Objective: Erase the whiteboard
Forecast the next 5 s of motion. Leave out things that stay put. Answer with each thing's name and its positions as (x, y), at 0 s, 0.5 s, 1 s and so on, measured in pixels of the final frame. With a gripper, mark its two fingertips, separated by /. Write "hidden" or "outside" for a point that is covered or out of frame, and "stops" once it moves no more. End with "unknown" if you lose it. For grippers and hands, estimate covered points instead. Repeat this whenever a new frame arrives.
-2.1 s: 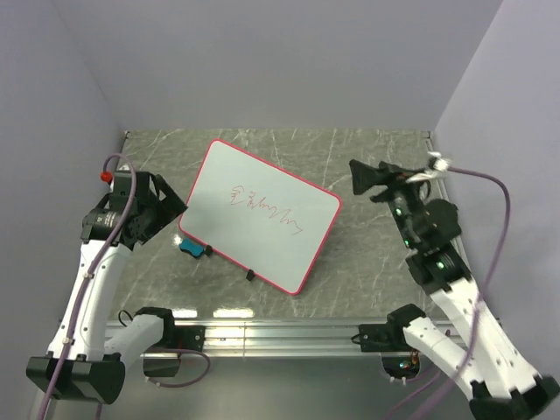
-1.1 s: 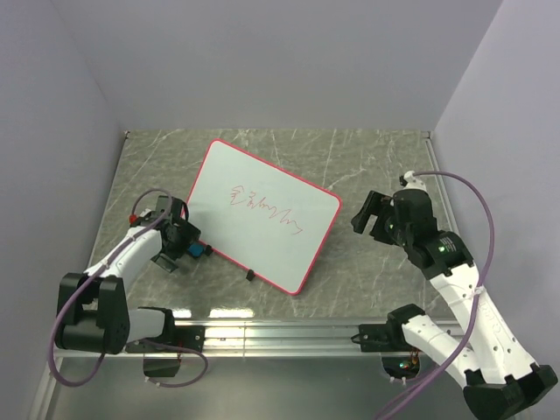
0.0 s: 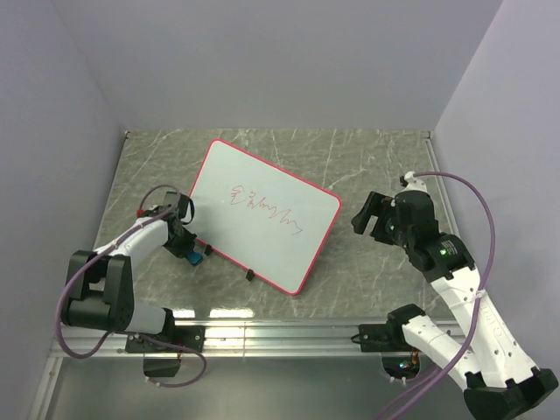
red-framed whiteboard: (259, 215) (259, 215) (259, 215) (257, 212) (256, 207) (258, 205) (262, 200) (262, 199) (266, 195) stops
blue eraser: (190, 254) (227, 216) (277, 202) (305, 210) (298, 213) (276, 214) (281, 224) (287, 232) (275, 203) (283, 190) (249, 179)
robot's left gripper: (188, 252)/(188, 251) (202, 197)/(203, 196) (284, 194)/(286, 193) (310, 204)/(311, 204) (305, 208)/(307, 208) (264, 208)/(265, 208) (291, 226)/(292, 226) (285, 228)/(287, 228) (267, 198)/(269, 198) (279, 176)/(281, 176) (247, 175)/(248, 175)
robot's right gripper: (354, 219)/(382, 228) (332, 203)/(356, 208) (315, 187)/(336, 190) (314, 195)/(317, 195) (314, 197)/(314, 197) (316, 196)/(318, 196) (318, 197)/(321, 197) stops

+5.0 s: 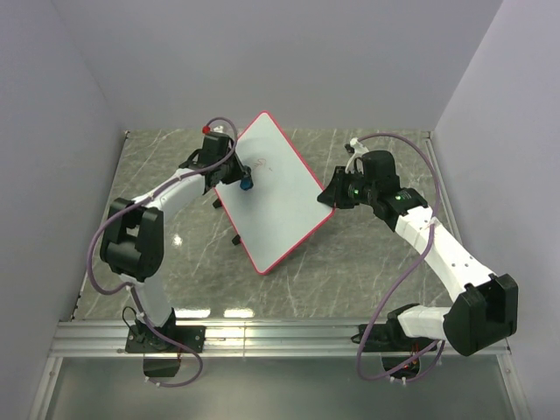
blue eraser: (246, 178) (300, 180) (260, 167) (262, 162) (264, 166) (248, 172) (253, 168) (211, 197) (213, 209) stops
robot's left gripper: (247, 175)/(248, 175) (300, 175)/(302, 175) (247, 153)/(249, 152) (254, 170)/(255, 169) (272, 158)/(273, 157) (246, 170)/(247, 170) (252, 151)/(256, 150) (195, 206)/(210, 199) (187, 233)/(205, 224) (186, 193)/(211, 179) (173, 144)/(201, 127)
robot's right gripper: (319, 199)/(322, 199) (319, 200)/(322, 200) (318, 200)/(321, 200) (318, 202)/(321, 202) (318, 204)/(321, 204) (318, 205)/(321, 205) (318, 204)/(321, 204) (321, 194)/(340, 194) (339, 212)/(359, 212) (354, 208)/(375, 210) (341, 248)/(359, 249)

